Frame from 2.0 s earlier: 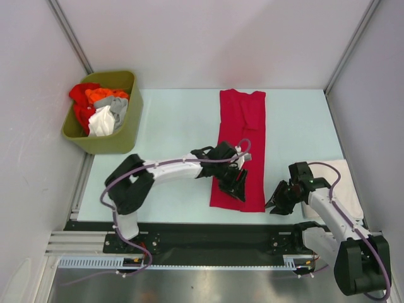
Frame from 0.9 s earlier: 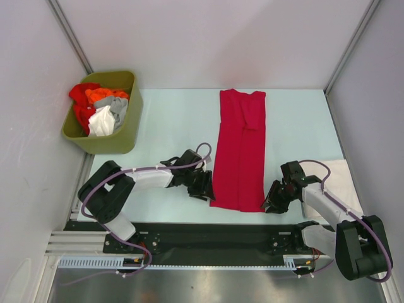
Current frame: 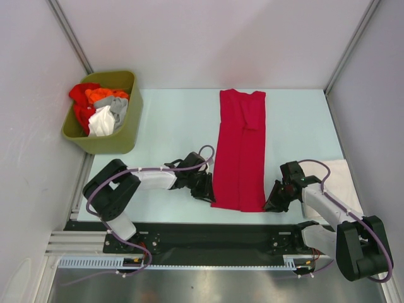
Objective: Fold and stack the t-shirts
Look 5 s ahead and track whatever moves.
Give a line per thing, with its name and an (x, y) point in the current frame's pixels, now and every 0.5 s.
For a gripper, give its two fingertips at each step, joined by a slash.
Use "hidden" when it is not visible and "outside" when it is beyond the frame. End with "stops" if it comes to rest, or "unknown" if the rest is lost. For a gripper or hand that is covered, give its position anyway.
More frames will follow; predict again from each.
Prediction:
crimson t-shirt: (241, 151) (241, 154) (241, 141) (241, 132) stops
robot's left gripper: (213, 201)/(215, 201) (216, 206)/(216, 206) (227, 155)/(227, 155) (221, 136)/(221, 136) (222, 133)/(222, 133) (207, 128)/(214, 126) (215, 150)/(220, 148) (222, 154)/(227, 151) (220, 153)/(225, 150) (228, 136)/(233, 134) (228, 148)/(232, 146)
robot's right gripper: (263, 208)/(265, 210) (264, 208)/(264, 208) (268, 165)/(268, 165) (267, 136)/(267, 136) (266, 133)/(266, 133) (273, 123)/(278, 127) (243, 141)/(254, 144) (242, 141)/(254, 143) (243, 117)/(254, 119) (256, 129)/(260, 132) (249, 148)/(251, 151)

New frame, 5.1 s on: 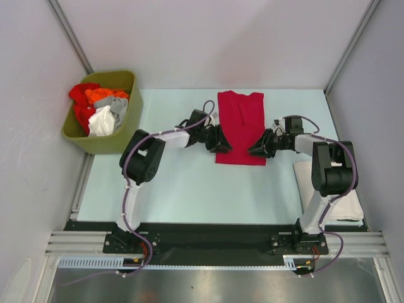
crimson t-shirt: (241, 129) (241, 129) (241, 129) (241, 129) (241, 129) (241, 129) (241, 129) (242, 140) (243, 157) (243, 157) (244, 147)
robot's left gripper: (228, 152)/(232, 150) (216, 162)/(221, 159) (210, 171)/(216, 164) (213, 167)/(217, 160) (214, 165)/(216, 160) (214, 164)/(217, 160) (215, 162)/(215, 162) (214, 172)/(214, 172) (214, 192)/(214, 192) (214, 185)/(214, 185) (217, 139)/(217, 139)
robot's right gripper: (248, 151)/(250, 154) (261, 159)/(265, 163) (261, 169)/(266, 178) (265, 166)/(268, 172) (264, 163)/(266, 169) (263, 162)/(265, 167) (264, 164)/(265, 165) (267, 178)/(267, 178) (273, 197)/(273, 197) (275, 192)/(275, 192) (273, 142)/(273, 142)

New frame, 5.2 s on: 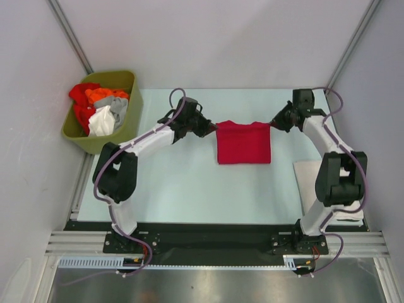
robot's left gripper: (216, 127)/(216, 127) (215, 119)/(215, 119) (216, 119)/(216, 119) (216, 119)/(216, 119) (215, 117)/(217, 115) (219, 111)/(223, 108) (225, 127)/(229, 124) (233, 127)/(238, 125) (229, 146)/(233, 145) (237, 145)/(242, 144) (224, 147)/(229, 146)
robot's right gripper: (271, 124)/(271, 124) (265, 116)/(265, 116) (263, 118)/(263, 118) (263, 117)/(263, 117) (266, 114)/(269, 117) (262, 111)/(266, 116) (257, 115)/(259, 119) (264, 113)/(267, 119) (258, 142)/(259, 144) (247, 144)/(248, 146) (262, 143)/(262, 144)

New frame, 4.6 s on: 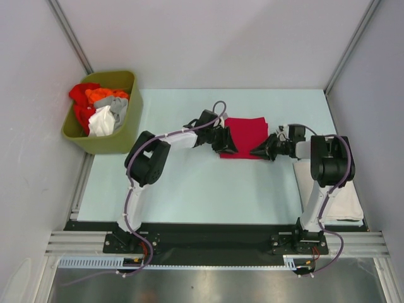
robot's left gripper: (233, 152)/(237, 151) (230, 143)/(235, 142) (242, 155)/(246, 154) (222, 140)/(226, 139) (214, 147)/(218, 146) (245, 157)/(253, 150) (256, 164)/(261, 153) (260, 160)/(263, 151) (260, 156)/(260, 156) (246, 157)/(246, 157) (245, 156)/(245, 156)
robot's right gripper: (251, 151)/(251, 153) (259, 139)/(260, 140) (267, 151)/(268, 152) (261, 127)/(262, 130) (267, 121)/(269, 126) (284, 114)/(292, 125) (287, 117)/(299, 130) (285, 116)/(301, 126) (282, 117)/(299, 128) (262, 131)/(274, 142) (254, 135)/(262, 148)

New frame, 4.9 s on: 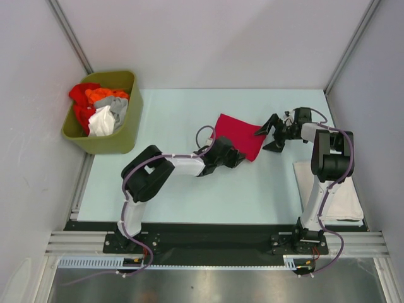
crimson t-shirt: (239, 137) (238, 138) (238, 137) (235, 140) (235, 143) (254, 146) (285, 157) (304, 162) (315, 164) (321, 168) (322, 172)
robot's left gripper: (245, 156)/(245, 156) (245, 154)/(245, 154) (245, 153)/(245, 153) (244, 155)/(244, 155) (240, 168)/(242, 162) (232, 178)/(238, 174) (223, 180)/(229, 179) (221, 184)/(227, 184) stops
robot's right gripper: (254, 135)/(263, 148) (252, 134)/(260, 147) (252, 134)/(259, 147) (255, 134)/(258, 140) (259, 140)/(259, 140) (278, 136)/(278, 136) (317, 153)/(317, 153) (337, 152)/(337, 152) (347, 159)/(347, 159) (357, 161)/(357, 161) (354, 172)/(354, 172)

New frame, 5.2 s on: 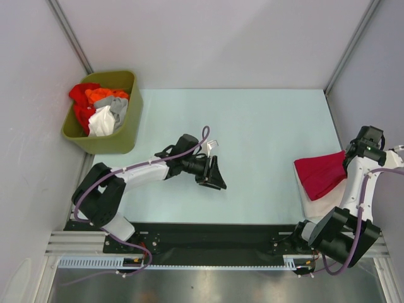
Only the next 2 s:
crimson t-shirt: (322, 174) (324, 179) (328, 182) stops
robot's left gripper: (221, 188)/(226, 187) (221, 188)/(226, 188) (217, 191)/(222, 190) (194, 180)/(199, 181) (181, 182)/(182, 183)
robot's right gripper: (352, 176)/(352, 176) (352, 190)/(352, 190) (348, 172)/(356, 185) (246, 155)/(261, 163) (242, 180)/(247, 192)

